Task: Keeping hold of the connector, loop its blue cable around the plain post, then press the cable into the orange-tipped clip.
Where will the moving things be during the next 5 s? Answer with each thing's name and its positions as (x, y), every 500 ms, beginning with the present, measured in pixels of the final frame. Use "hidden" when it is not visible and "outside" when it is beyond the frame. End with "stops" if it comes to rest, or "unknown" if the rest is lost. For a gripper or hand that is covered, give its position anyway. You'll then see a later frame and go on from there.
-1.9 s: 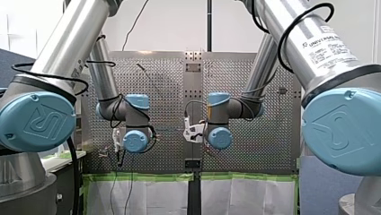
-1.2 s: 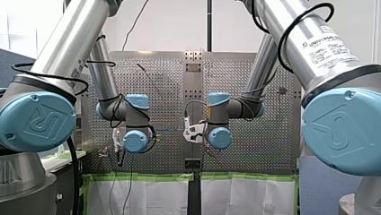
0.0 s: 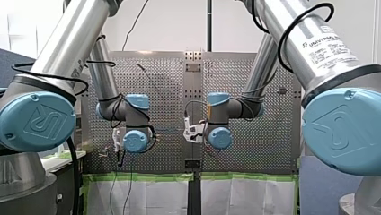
blue cable with connector: (138, 156) (138, 156) (138, 156) (138, 157) (136, 160) (134, 162) (134, 158) (135, 148) (133, 137) (133, 127) (129, 118)
robot's left gripper: (150, 131) (150, 131) (150, 131) (150, 131) (148, 132) (141, 141) (141, 138) (139, 122) (138, 100) (137, 73) (130, 46)
robot's right gripper: (204, 127) (204, 127) (204, 127) (205, 136) (205, 138) (205, 138) (206, 131) (201, 111) (197, 82) (198, 60) (200, 60)

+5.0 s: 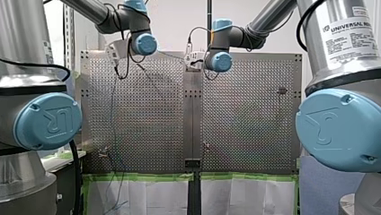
blue cable with connector: (129, 118) (129, 117) (128, 117) (126, 116) (120, 113) (118, 116) (121, 120) (129, 127) (135, 131) stops
robot's left gripper: (130, 46) (129, 38) (127, 49) (121, 50) (113, 55) (120, 68) (122, 74) (126, 74) (127, 78) (130, 84) (130, 85)
robot's right gripper: (200, 60) (197, 54) (195, 53) (193, 54) (192, 55) (194, 61) (195, 63) (193, 79) (194, 86) (195, 102) (194, 118)

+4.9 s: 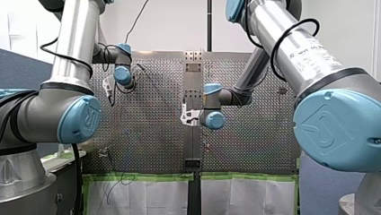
blue cable with connector: (134, 131) (135, 131) (139, 129) (143, 128) (145, 130) (146, 130) (148, 130) (149, 126) (149, 123) (150, 120) (151, 119)
robot's right gripper: (195, 115) (194, 131) (197, 147) (204, 164) (214, 183) (222, 205) (224, 202) (224, 185) (226, 169) (230, 156) (233, 151)

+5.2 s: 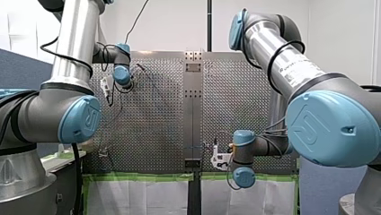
robot's left gripper: (127, 85) (127, 85) (124, 85) (127, 85) (127, 83) (126, 81) (125, 79) (122, 52) (129, 43) (141, 49) (140, 52)
robot's right gripper: (233, 150) (241, 151) (241, 151) (239, 152) stops

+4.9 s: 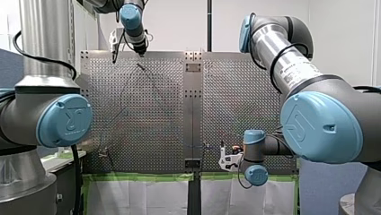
robot's left gripper: (142, 52) (134, 58) (134, 58) (130, 57) (129, 56) (133, 55) (145, 51) (153, 53) (154, 62) (156, 68) (158, 72)

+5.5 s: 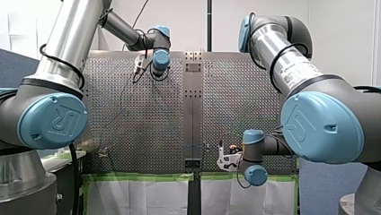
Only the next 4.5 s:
robot's left gripper: (159, 72) (156, 75) (157, 82) (156, 93) (157, 99) (160, 109) (165, 116) (164, 124) (166, 130) (167, 138)
robot's right gripper: (235, 152) (234, 152) (234, 152) (233, 152) (233, 152) (232, 152) (229, 151) (228, 151) stops

